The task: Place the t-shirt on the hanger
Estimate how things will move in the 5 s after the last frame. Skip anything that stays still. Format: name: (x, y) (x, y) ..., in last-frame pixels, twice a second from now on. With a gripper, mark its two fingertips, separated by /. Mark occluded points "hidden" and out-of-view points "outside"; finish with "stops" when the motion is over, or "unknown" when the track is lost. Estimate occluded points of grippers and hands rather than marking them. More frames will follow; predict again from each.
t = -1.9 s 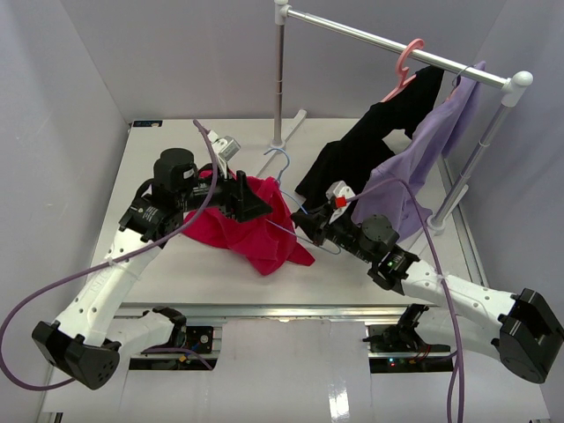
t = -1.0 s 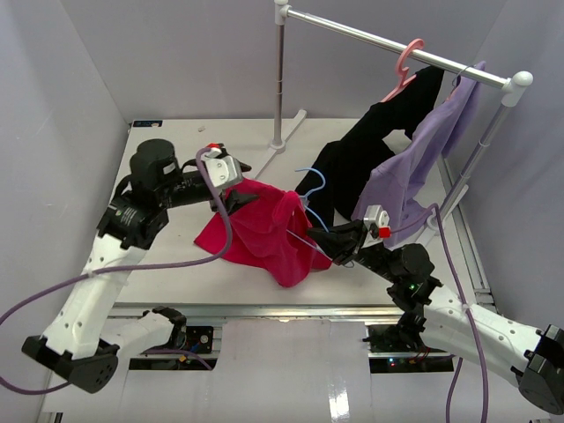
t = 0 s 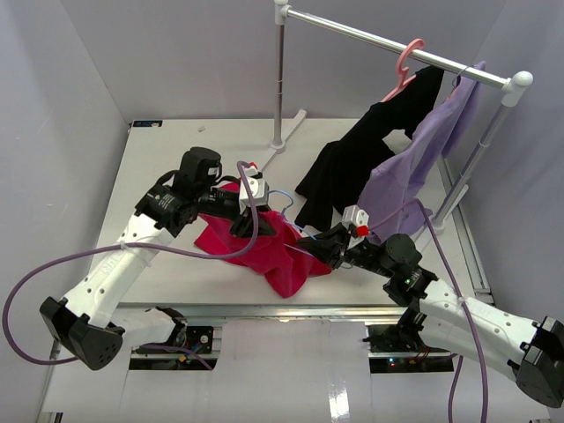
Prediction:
red t-shirt: (259, 239) (256, 239) (255, 240) (255, 242) (252, 243) (246, 240) (243, 241) (240, 243) (243, 245) (255, 252) (254, 246)
blue wire hanger: (285, 232) (282, 231) (282, 236) (281, 241) (274, 235) (258, 217) (253, 216) (250, 217) (247, 224) (245, 240) (244, 227)
robot's left gripper: (277, 220)/(276, 234) (269, 218)/(270, 240) (270, 223)/(270, 238) (268, 241)/(268, 241) (258, 227)/(258, 227) (242, 218)/(242, 218) (242, 224)/(242, 224) (242, 223)/(242, 223) (235, 231)/(235, 231) (225, 248)/(225, 248) (222, 230)/(222, 230)
robot's right gripper: (296, 240)/(296, 239) (298, 240)/(298, 240) (301, 246)/(301, 245) (302, 246)/(302, 246) (300, 242)/(311, 220) (298, 226)/(308, 217) (266, 242)/(278, 231) (254, 244)/(268, 234) (297, 226)/(297, 226) (323, 209)/(323, 209) (329, 199)/(329, 199)

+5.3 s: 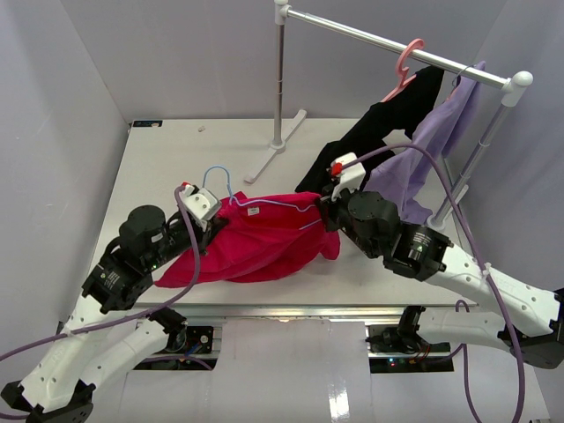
red t-shirt: (251, 240) (252, 241) (252, 239) (262, 246) (268, 254) (267, 259) (277, 257) (294, 251) (302, 249) (306, 249) (311, 250)
blue wire hanger: (241, 215) (239, 218) (238, 212) (251, 221) (263, 236) (270, 245) (284, 241) (305, 227) (318, 222) (330, 221) (342, 221)
robot's left gripper: (226, 218)/(226, 218) (218, 219)/(218, 219) (218, 212)/(218, 212) (235, 217)/(235, 217) (255, 253)/(255, 253) (259, 257)/(259, 257) (251, 225)/(258, 238) (208, 205)/(222, 216) (194, 212)/(213, 226) (197, 212)/(220, 229) (205, 207)/(205, 207)
robot's right gripper: (315, 199)/(315, 199) (334, 199)/(335, 199) (335, 205)/(335, 205) (321, 212)/(322, 212) (288, 234)/(295, 214) (251, 239)/(254, 221) (257, 225)/(257, 225) (276, 198)/(276, 198) (288, 192)/(288, 191) (301, 189)/(302, 189) (313, 190)/(313, 189)

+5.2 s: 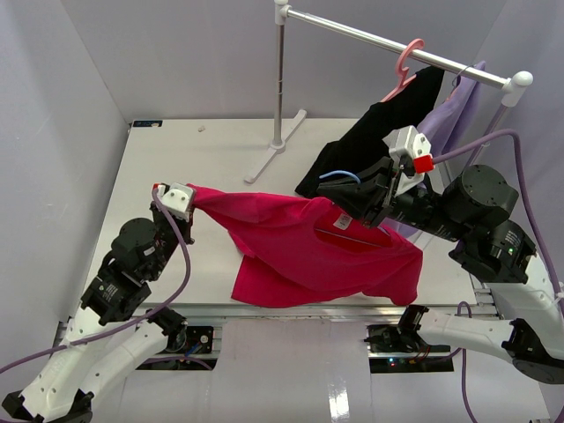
red t-shirt: (312, 250) (310, 243) (308, 240) (307, 238) (307, 240) (303, 239) (301, 237) (304, 236) (302, 243) (303, 247) (308, 248)
blue wire hanger: (346, 220) (342, 210) (333, 202) (324, 196) (315, 195) (312, 196) (312, 192) (310, 185) (299, 194) (305, 202) (320, 207)
robot's left gripper: (193, 203)/(193, 203) (176, 203)/(176, 203) (176, 209)/(176, 209) (167, 196)/(194, 203) (212, 206)/(232, 222) (212, 203)/(212, 203) (201, 196)/(201, 196) (193, 188)/(215, 200) (230, 181)/(249, 199) (233, 192)/(247, 220) (249, 218)/(249, 218)
robot's right gripper: (317, 186)/(318, 186) (322, 173)/(323, 172) (318, 167)/(318, 167) (303, 162)/(303, 162) (286, 161)/(286, 160) (286, 164)/(286, 164) (293, 167)/(293, 167) (292, 162)/(293, 161) (269, 161)/(269, 161) (284, 191)/(284, 191) (294, 188)/(294, 187)

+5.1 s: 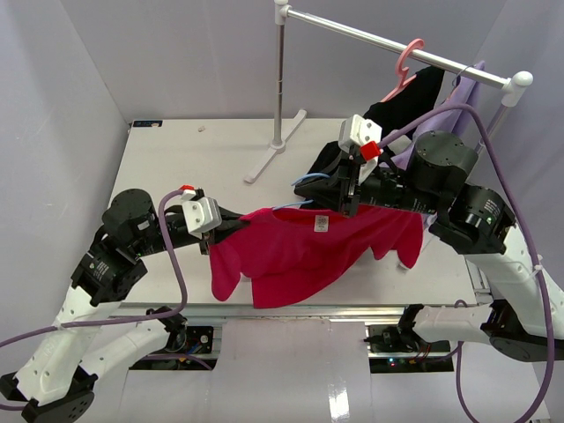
red t-shirt: (308, 248) (309, 246) (311, 244) (311, 241) (299, 245) (301, 249) (313, 251) (303, 247) (293, 249) (285, 255) (282, 258)
blue wire hanger: (322, 207) (328, 204) (333, 199) (319, 192) (304, 198) (307, 206) (314, 212) (307, 206) (292, 211) (273, 225) (269, 229)
robot's left gripper: (248, 218)/(249, 218) (224, 204)/(236, 225) (210, 193)/(217, 199) (198, 174)/(229, 197) (236, 168)/(254, 194) (233, 201)/(243, 234) (257, 227)/(257, 227) (252, 226)/(252, 226) (232, 242)/(232, 242) (220, 261)/(220, 261) (220, 262)/(220, 262)
robot's right gripper: (294, 188)/(294, 187) (315, 183)/(316, 183) (315, 176)/(315, 176) (292, 146)/(292, 146) (269, 164)/(269, 164) (286, 191)/(286, 191) (289, 197)/(289, 197) (286, 213)/(292, 185) (317, 238)/(325, 194) (325, 249)/(328, 209) (332, 238)/(338, 196)

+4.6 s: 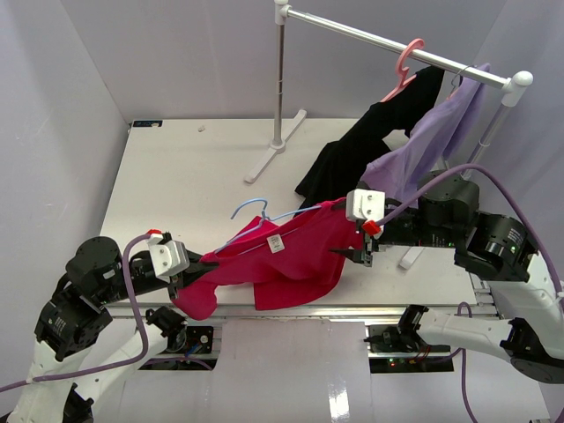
red t-shirt: (284, 256) (281, 259) (280, 258) (279, 254) (253, 216) (230, 181) (261, 178) (288, 166) (292, 161) (298, 159) (301, 158)
blue wire hanger: (269, 228) (269, 229) (268, 224) (266, 212) (239, 155) (221, 107) (290, 98) (321, 70) (330, 62) (344, 65) (345, 70)
robot's left gripper: (220, 262)/(220, 262) (220, 262)/(220, 262) (220, 262)/(220, 262) (197, 198)/(224, 226) (163, 156)/(202, 161) (163, 166)/(201, 167) (201, 175)/(233, 186) (223, 194)/(249, 209) (222, 196)/(247, 212) (220, 201)/(245, 217) (222, 203)/(247, 218)
robot's right gripper: (327, 248)/(330, 208) (327, 235)/(331, 195) (314, 220)/(315, 209) (316, 222)/(316, 221) (283, 177)/(283, 176) (246, 157)/(247, 156) (302, 148)/(303, 148) (310, 119)/(311, 119) (311, 105)/(312, 105) (324, 99)/(324, 100) (318, 108)/(319, 108)

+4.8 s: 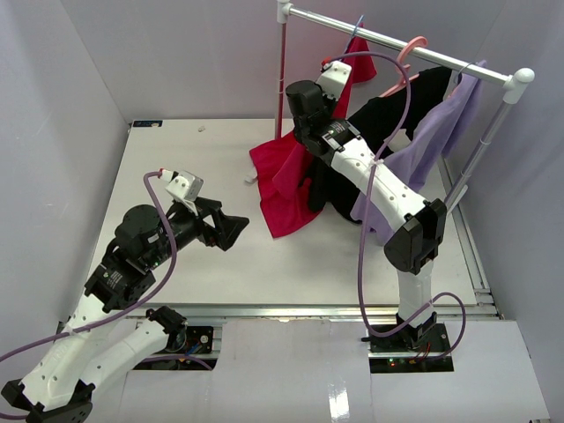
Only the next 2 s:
red t-shirt: (300, 159) (303, 156) (307, 152) stops
robot's left gripper: (222, 203)/(248, 218) (218, 202)/(244, 217) (227, 191)/(252, 205) (244, 206)/(266, 216) (247, 210)/(266, 223)
robot's right gripper: (320, 104)/(320, 105) (300, 101)/(329, 111) (337, 81)/(373, 89) (320, 200)/(346, 188) (328, 231)/(350, 213)

